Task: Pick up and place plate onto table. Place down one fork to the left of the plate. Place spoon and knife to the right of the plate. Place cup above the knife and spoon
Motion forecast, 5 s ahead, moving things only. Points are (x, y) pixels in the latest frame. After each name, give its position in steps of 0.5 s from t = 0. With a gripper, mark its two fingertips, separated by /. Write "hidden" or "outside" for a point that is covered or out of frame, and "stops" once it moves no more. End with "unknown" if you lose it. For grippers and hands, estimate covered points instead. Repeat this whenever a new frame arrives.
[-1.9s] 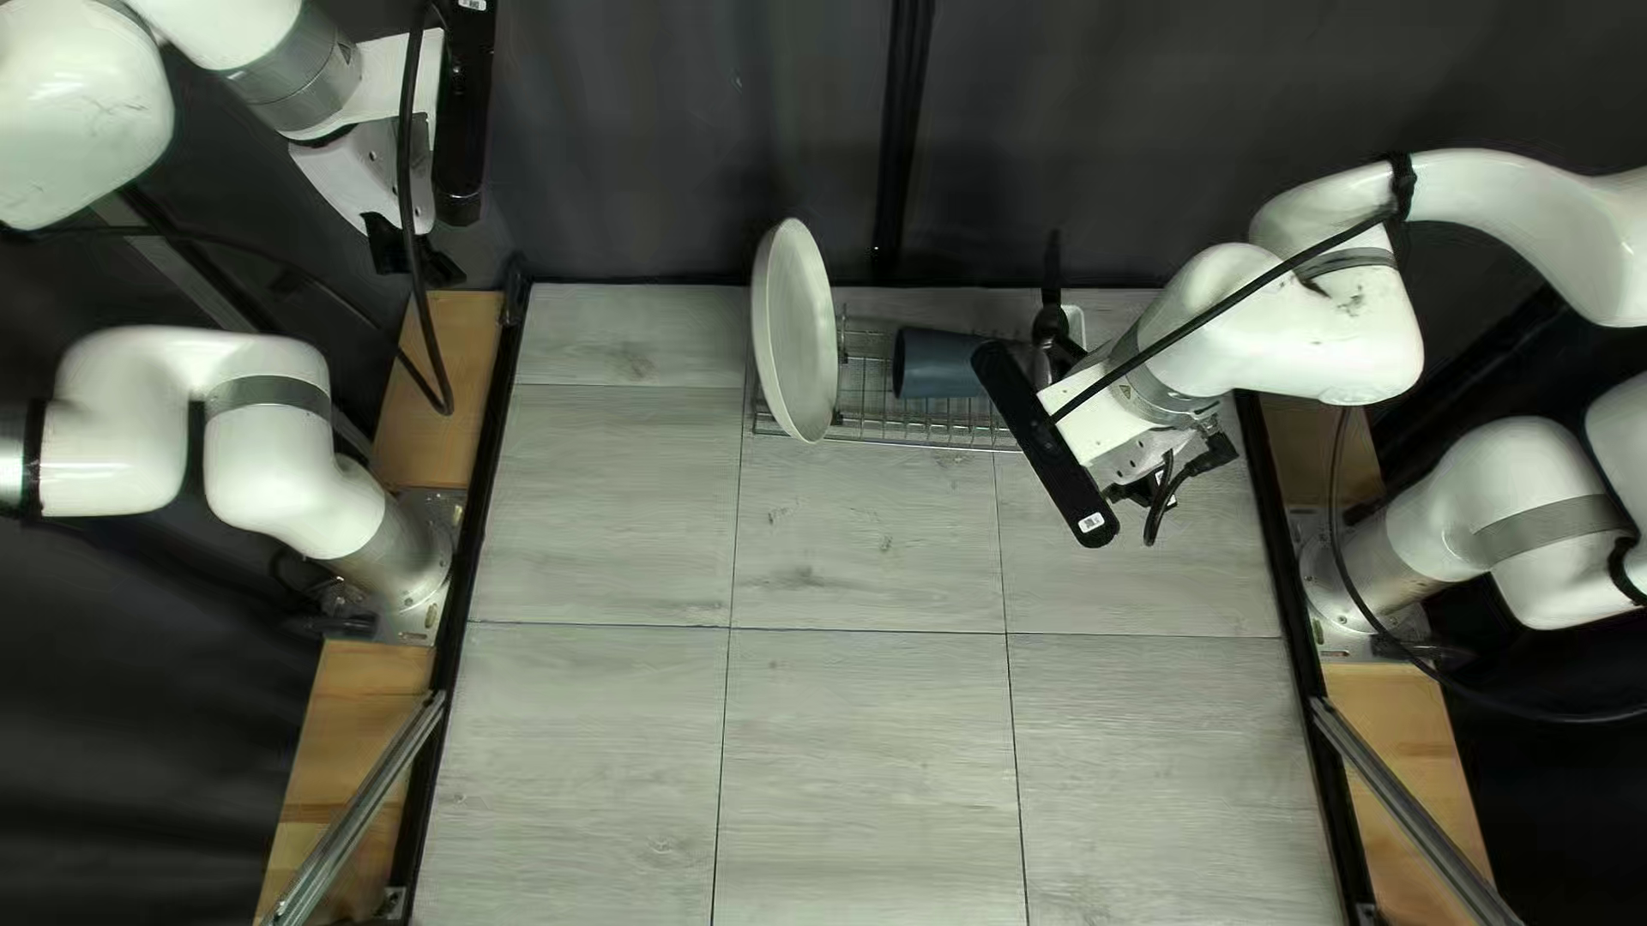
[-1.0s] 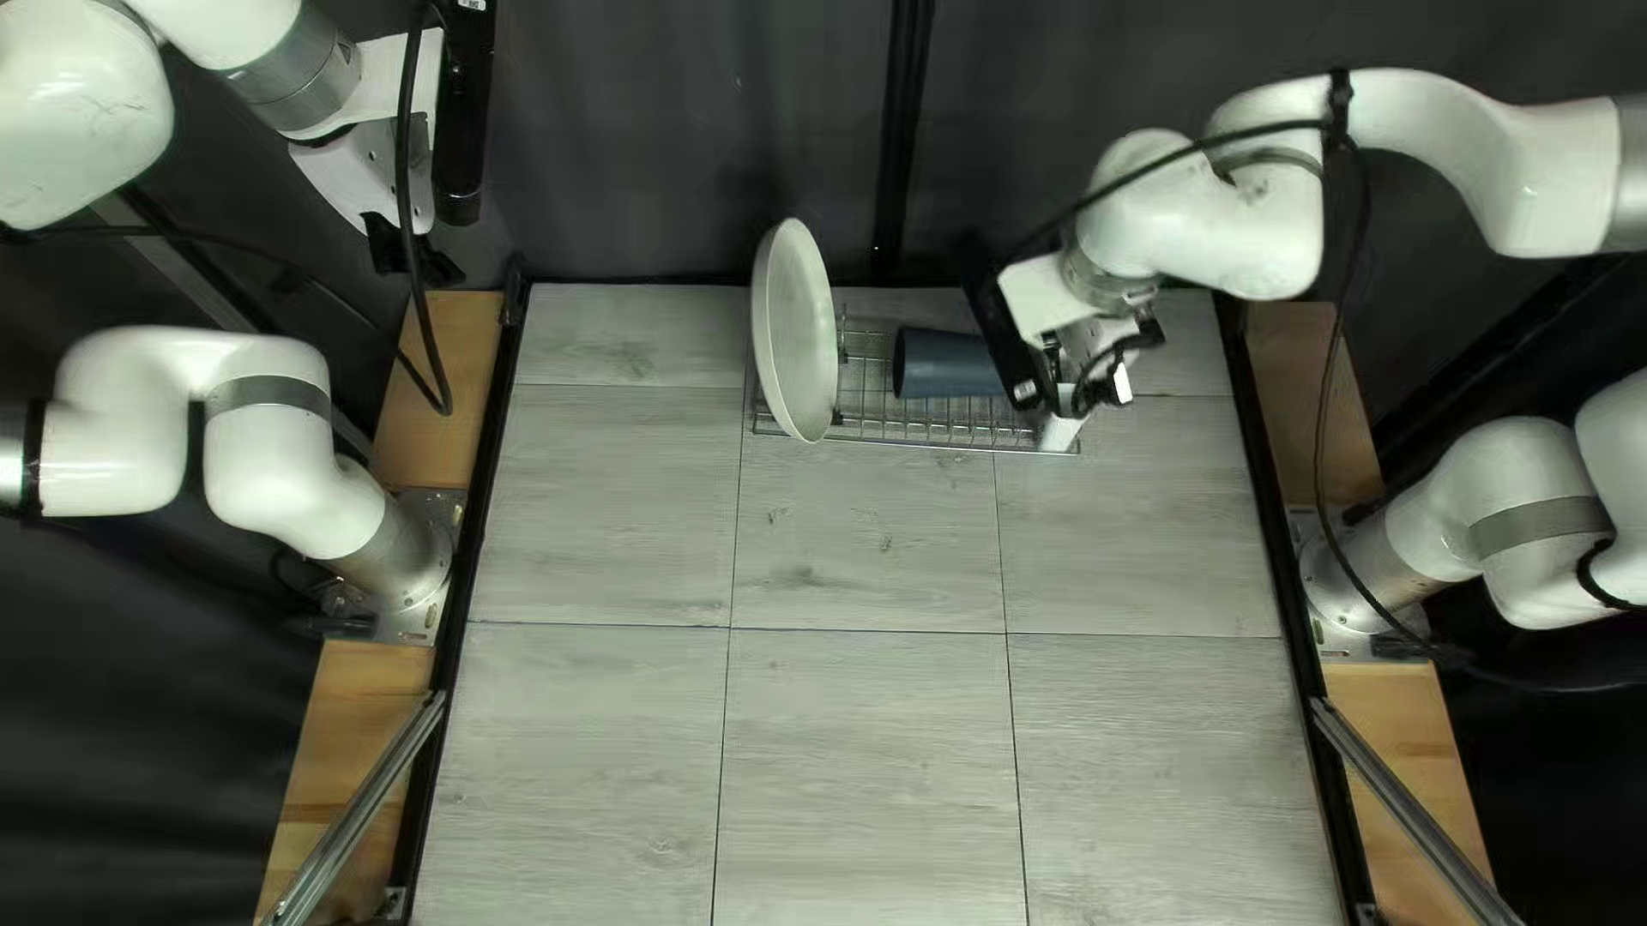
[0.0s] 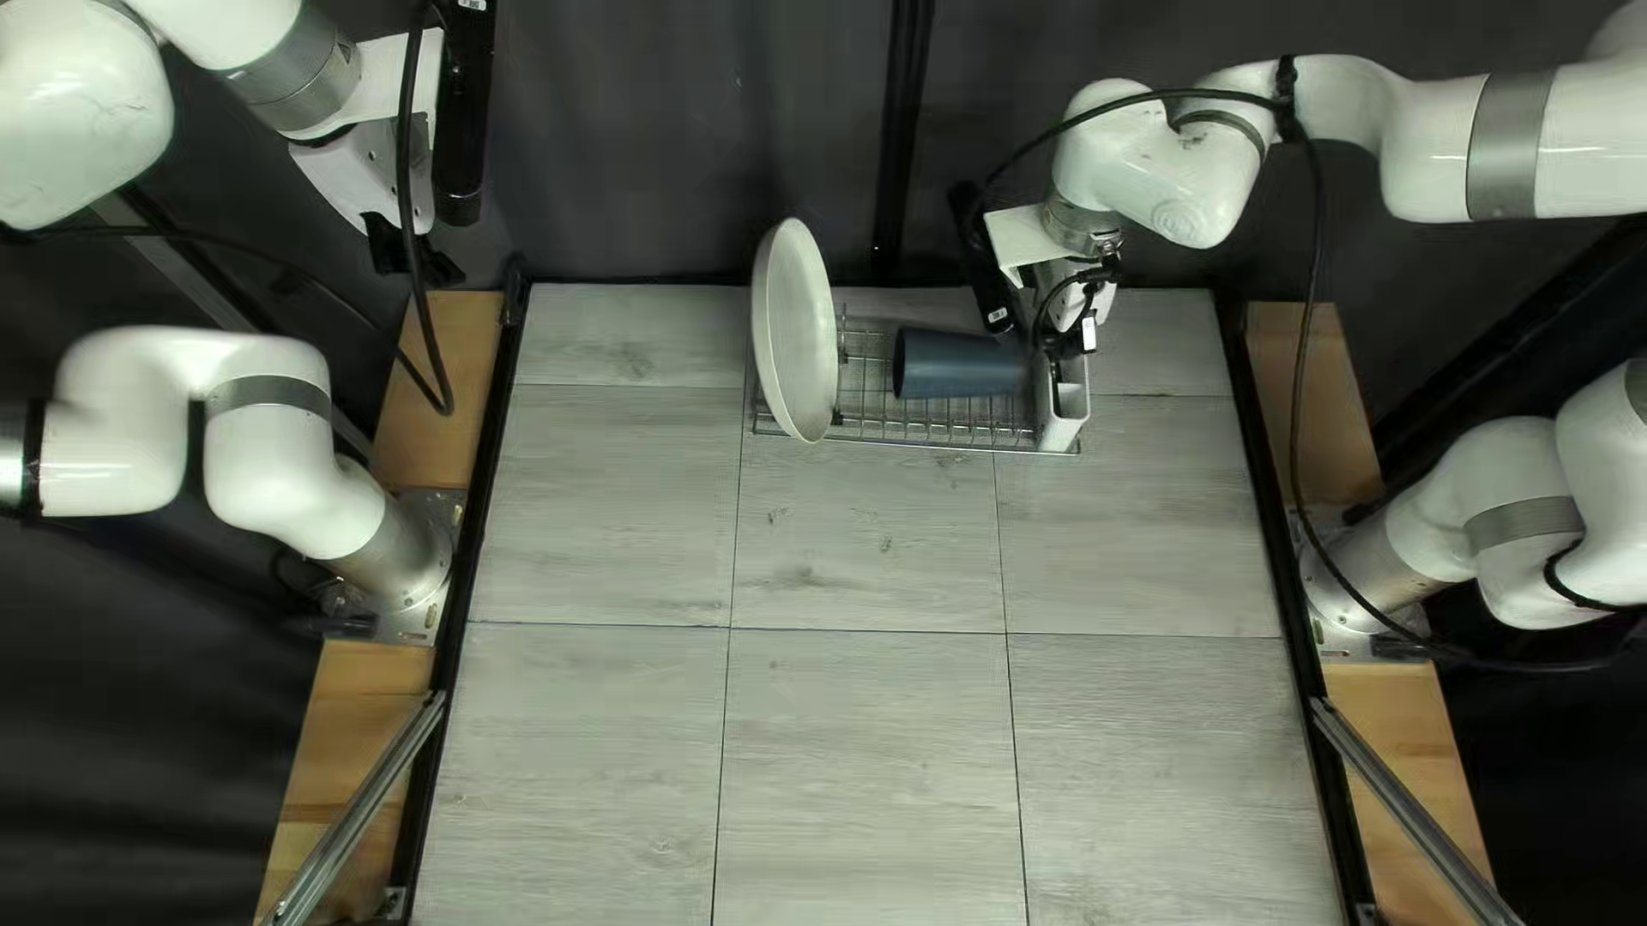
black spoon: (1055, 363) (1069, 363) (1089, 433) (1112, 559) (1119, 623) (1108, 718) (1096, 741) (1090, 730) (1085, 719) (1080, 708) (1078, 705)
robot's right gripper: (1054, 328)/(1054, 328) (1068, 330)/(1068, 330) (1115, 286)/(1115, 286) (1138, 446)/(1138, 446) (1134, 523)/(1134, 523) (1115, 642)/(1115, 642) (1096, 662)/(1096, 662) (1093, 641)/(1092, 639) (1101, 641)/(1071, 575) (1125, 584)/(1102, 505) (1130, 557)/(1108, 478)

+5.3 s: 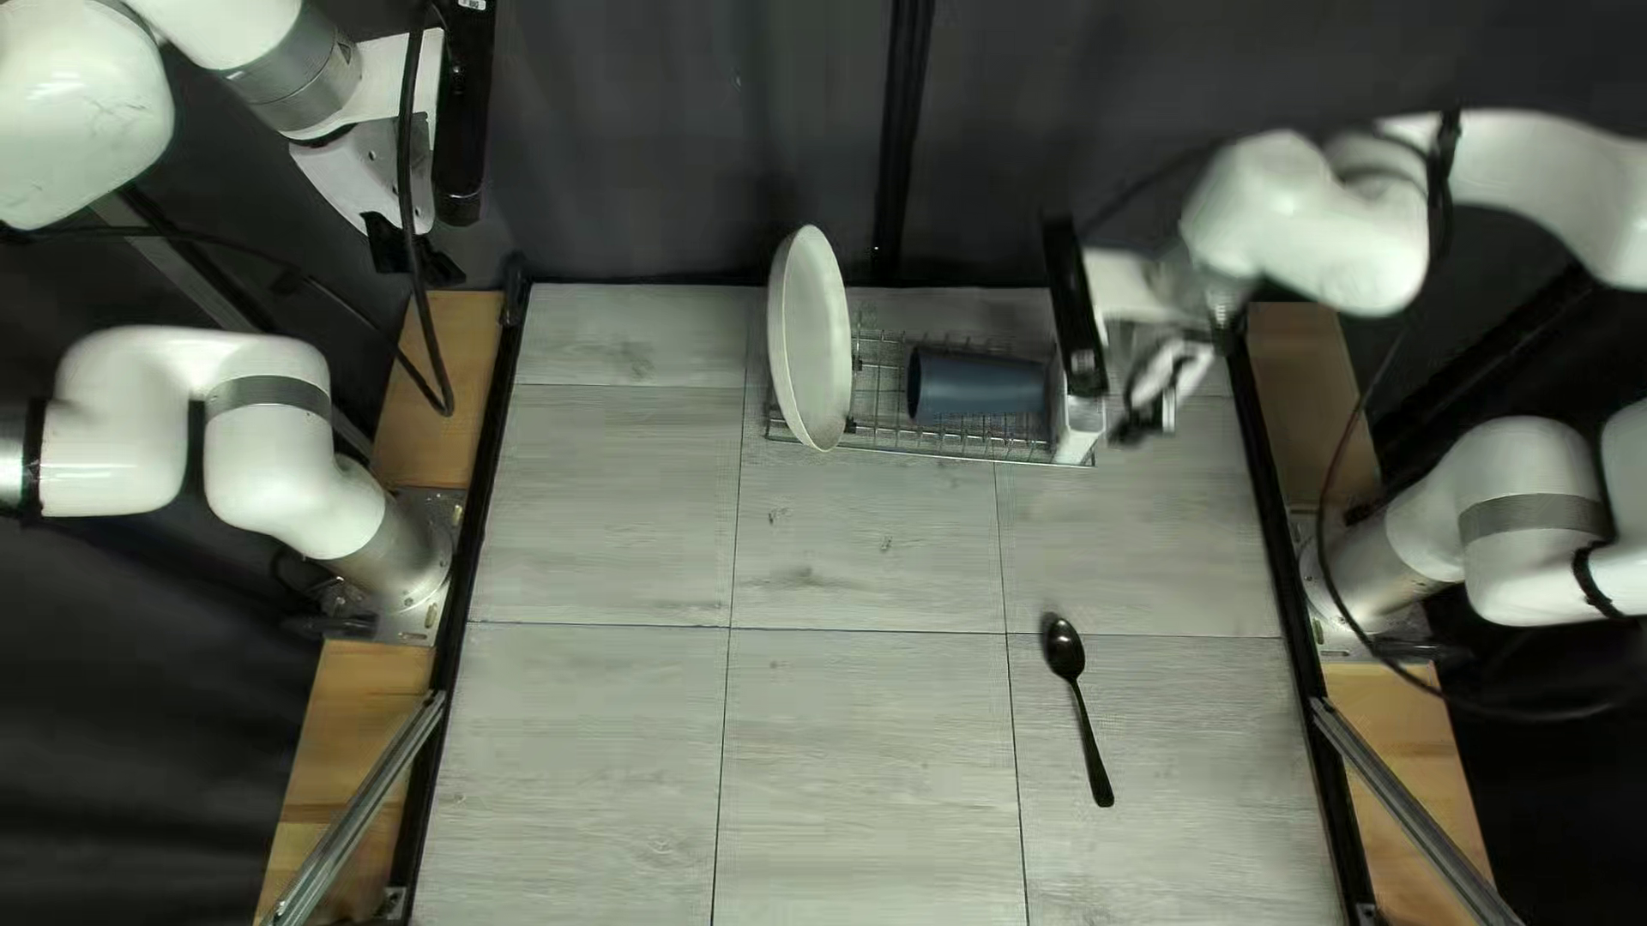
black knife: (1071, 327) (1071, 327) (1071, 327) (1071, 327) (1071, 327) (1086, 329) (1083, 347) (1071, 372) (1054, 385) (1050, 386) (1071, 364)
robot's right gripper: (1121, 421)/(1105, 345) (1102, 281)/(1090, 213) (1085, 278)/(1075, 215) (1077, 286)/(1077, 286) (1098, 281)/(1098, 281) (1121, 297)/(1118, 221) (1096, 362)/(1119, 287) (1070, 394)/(1120, 325) (1034, 404)/(1098, 343) (1061, 376)/(1061, 376) (1089, 336)/(1089, 336)

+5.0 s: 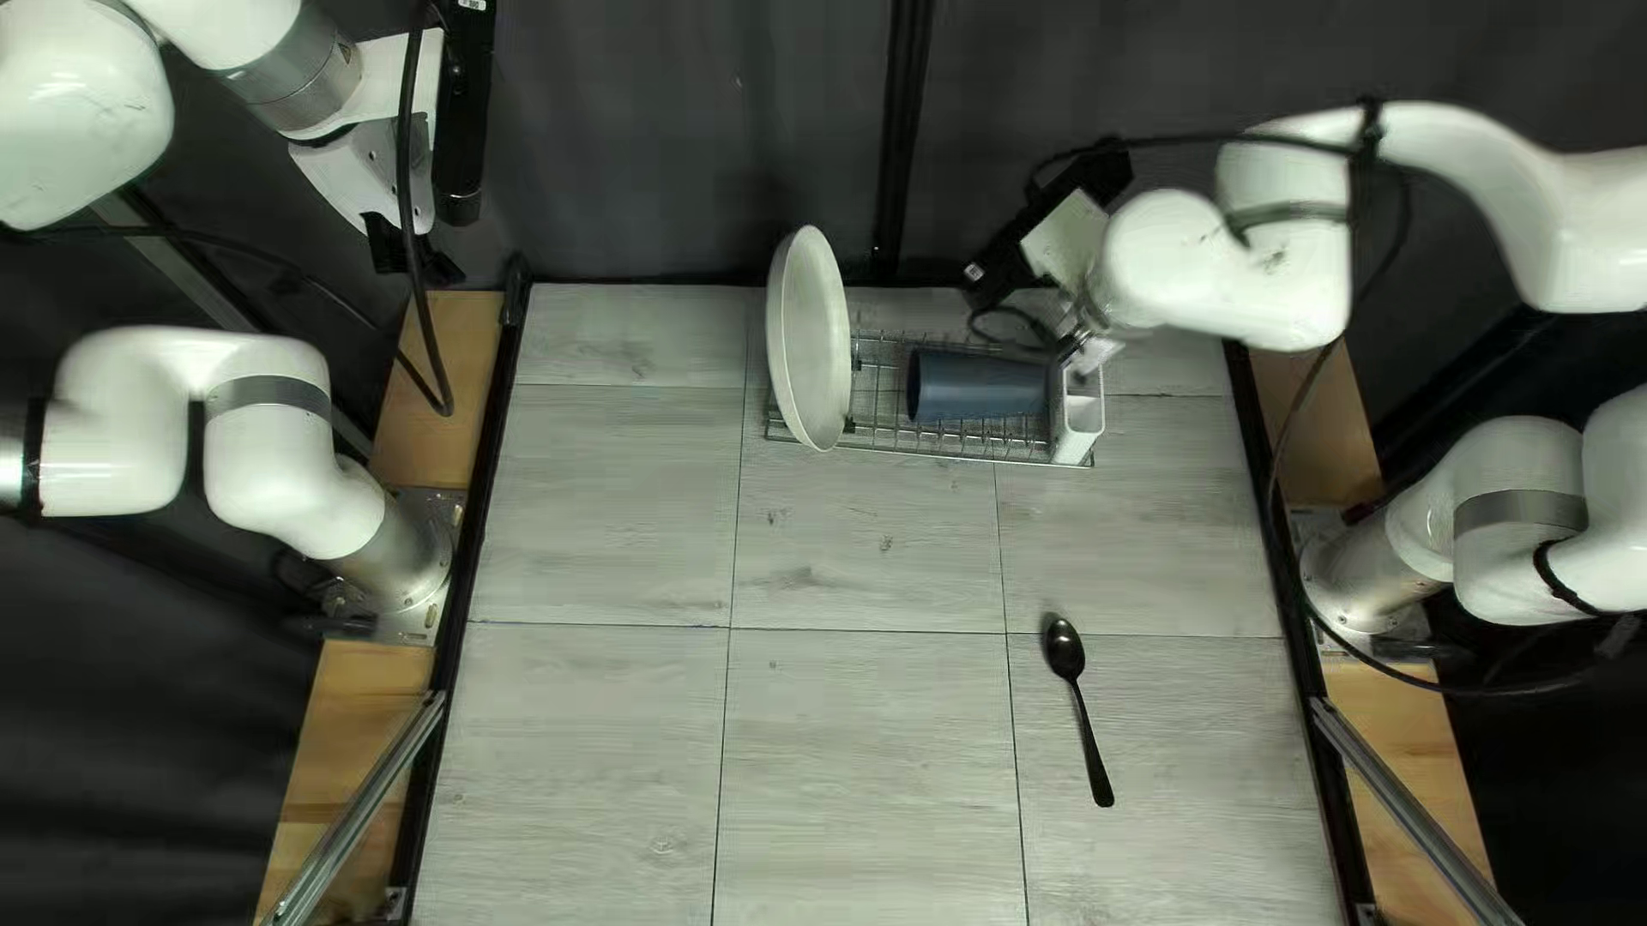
black knife: (1073, 363) (1162, 301) (1158, 476) (1161, 534) (1164, 642) (1158, 694) (1150, 703) (1142, 711) (1132, 699) stops
robot's right gripper: (1092, 332)/(1092, 332) (1176, 268)/(1176, 268) (1171, 432)/(1171, 432) (1174, 453)/(1174, 453) (1171, 588)/(1171, 588) (1160, 666)/(1160, 666) (1148, 663)/(1148, 663) (1169, 656)/(1132, 598) (1165, 627)/(1133, 566) (1173, 624)/(1141, 555) (1179, 585)/(1148, 502)

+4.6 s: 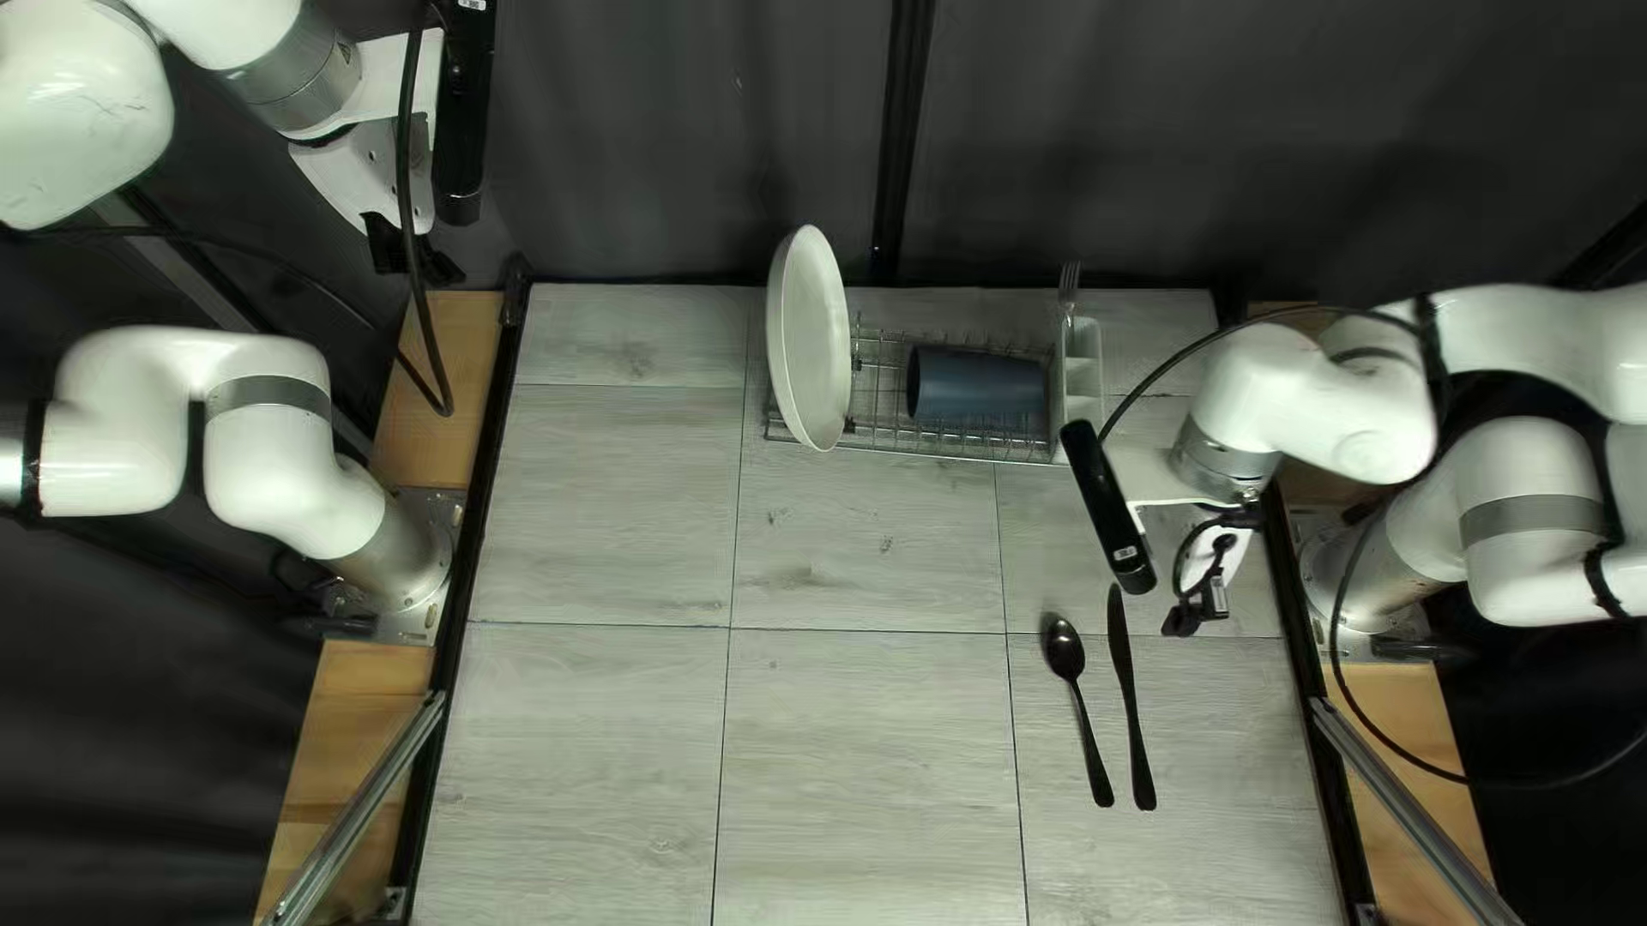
silver fork: (1068, 322) hidden hidden (1068, 322) (1068, 322) (1070, 324) (1091, 310) (1104, 307) (1060, 364) (991, 423) (932, 455)
robot's right gripper: (1177, 622)/(1145, 548) (1179, 584)/(1148, 502) (1166, 551)/(1136, 472) (1126, 351)/(1097, 284) (1099, 285)/(1066, 226) (1075, 282)/(1075, 282) (1090, 278)/(1090, 278) (1123, 228)/(1123, 228) (1063, 325)/(1063, 325) (1024, 338)/(1024, 338) (989, 380)/(989, 380)

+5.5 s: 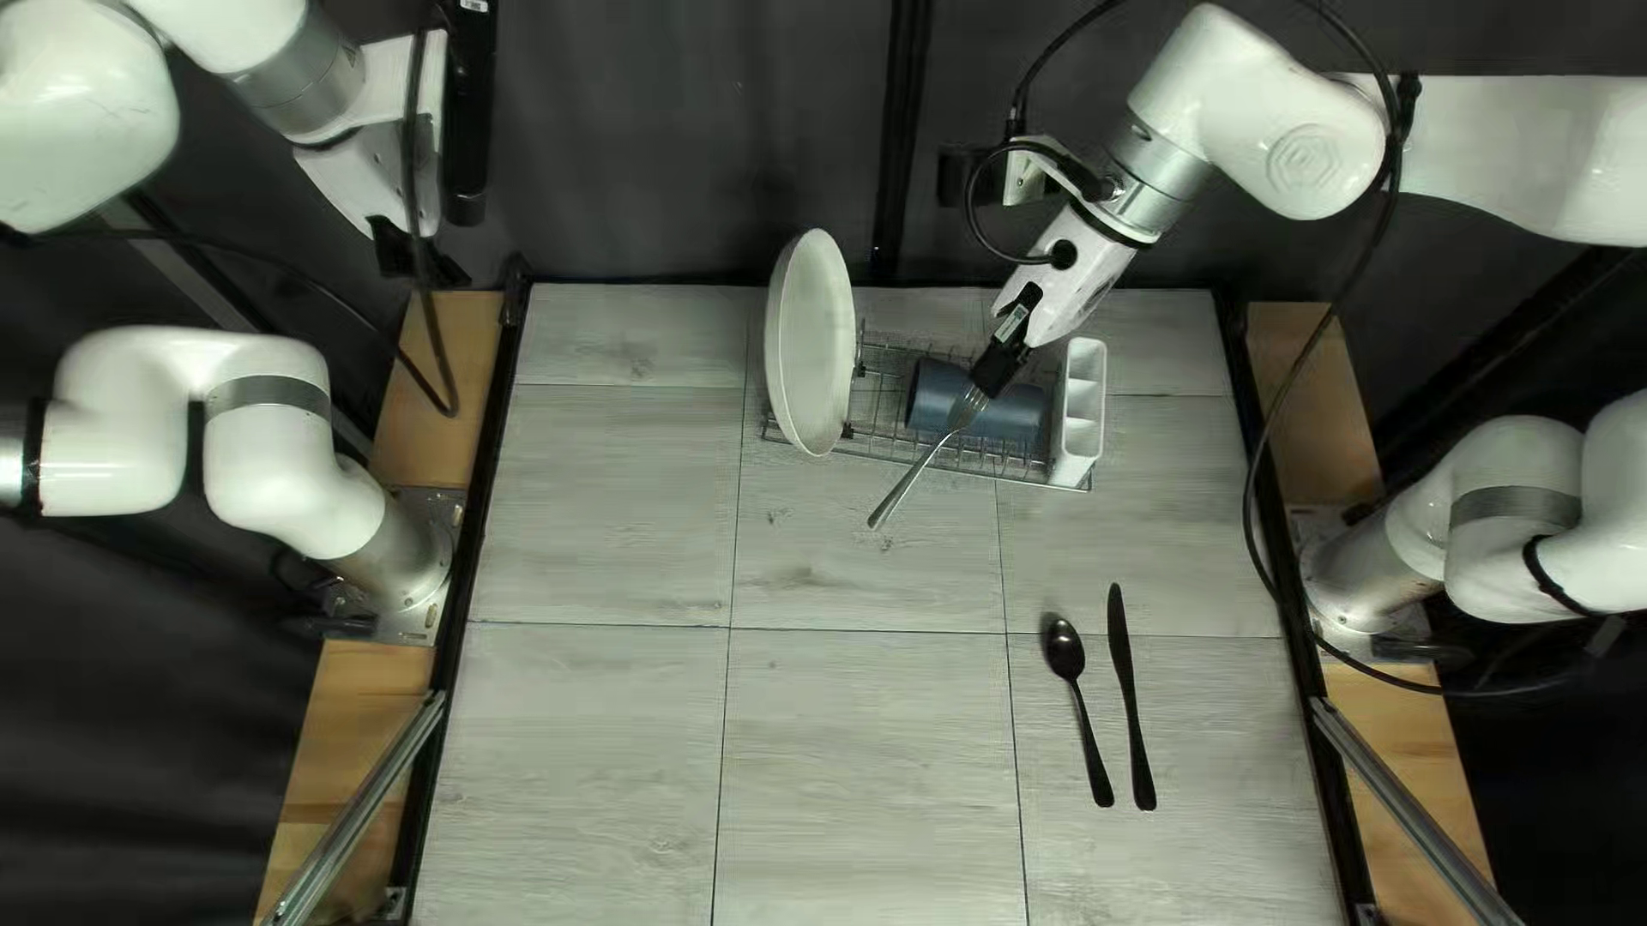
robot's left gripper: (458, 191)/(452, 284) (499, 290)/(532, 387) (554, 408)/(610, 494) (688, 442)/(760, 511) (781, 466)/(849, 540) (840, 467)/(902, 544) (858, 467)/(914, 547) (857, 466)/(914, 547) (868, 461)/(925, 539) (902, 500)/(902, 500) (901, 500)/(901, 500)
robot's right gripper: (989, 380)/(989, 380) (989, 380)/(989, 380) (989, 380)/(989, 380) (989, 380)/(989, 380) (989, 380)/(989, 380) (989, 380)/(989, 380) (989, 380)/(989, 380) (989, 380)/(989, 380) (989, 380)/(989, 380) (989, 380)/(989, 380) (971, 382)/(1019, 359)

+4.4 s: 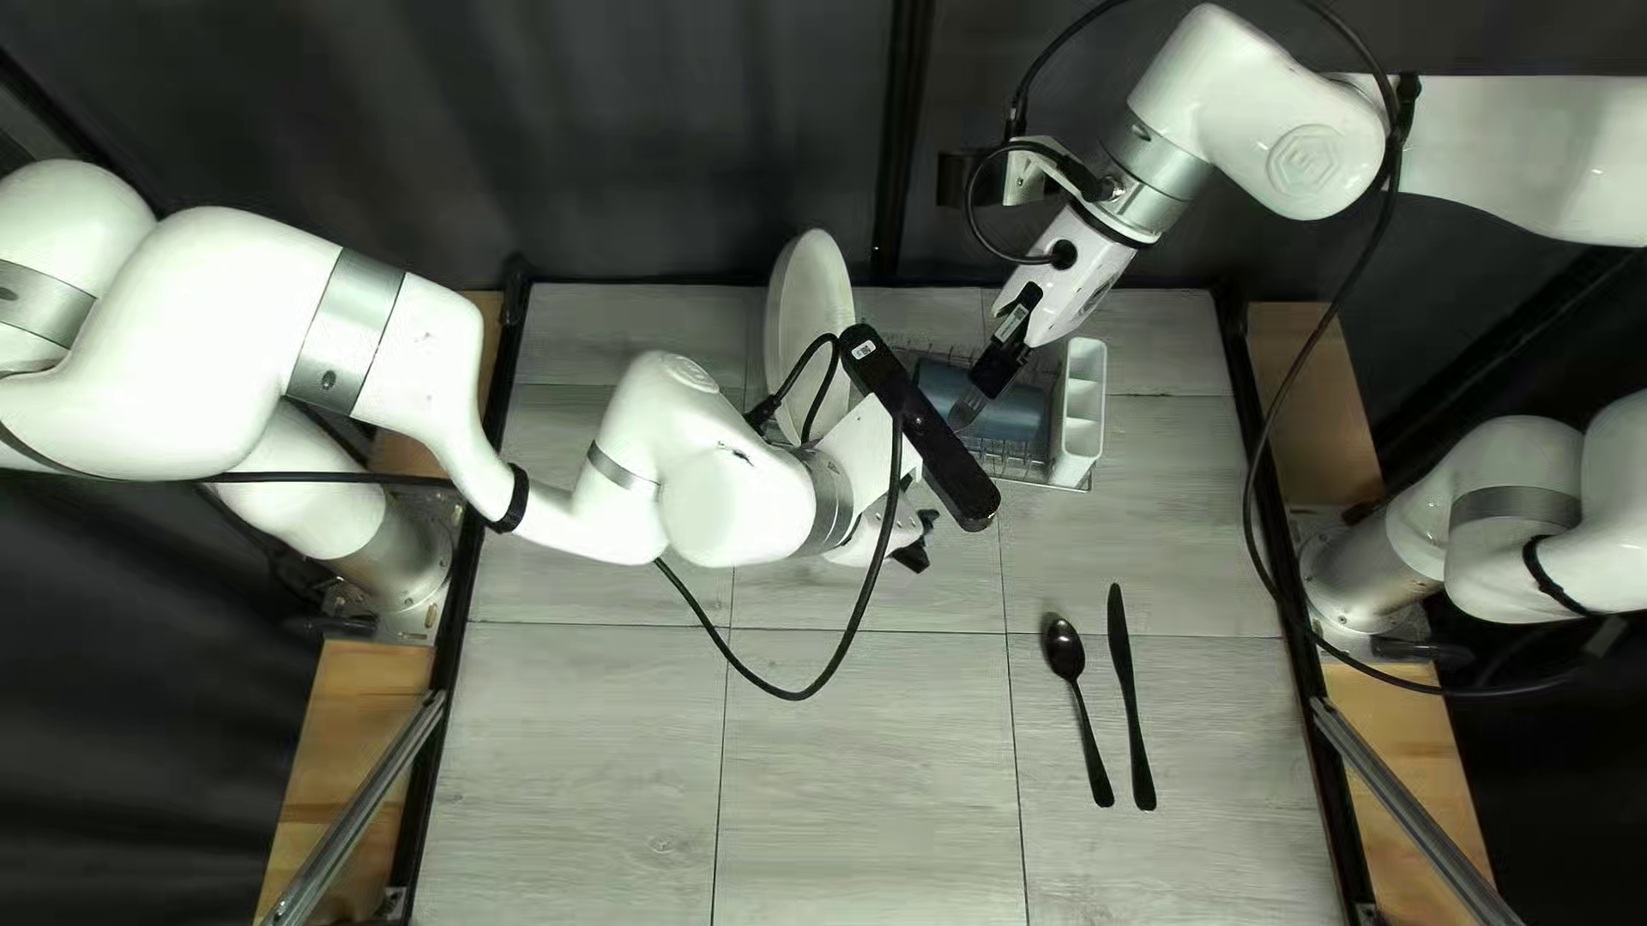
silver fork: (932, 455) (927, 460) (884, 488) (780, 556) (754, 578) (716, 606) (682, 625) hidden hidden (672, 656) (672, 656)
robot's left gripper: (902, 500)/(902, 500) (902, 500)/(902, 500) (848, 527)/(848, 527) (732, 601)/(732, 601) (727, 624)/(727, 624) (714, 650)/(714, 650) (684, 686)/(684, 686) (675, 707)/(675, 707) (625, 705)/(708, 706) (621, 666)/(707, 672) (619, 640)/(704, 649)
robot's right gripper: (989, 380)/(989, 380) (971, 382)/(1019, 359) stops

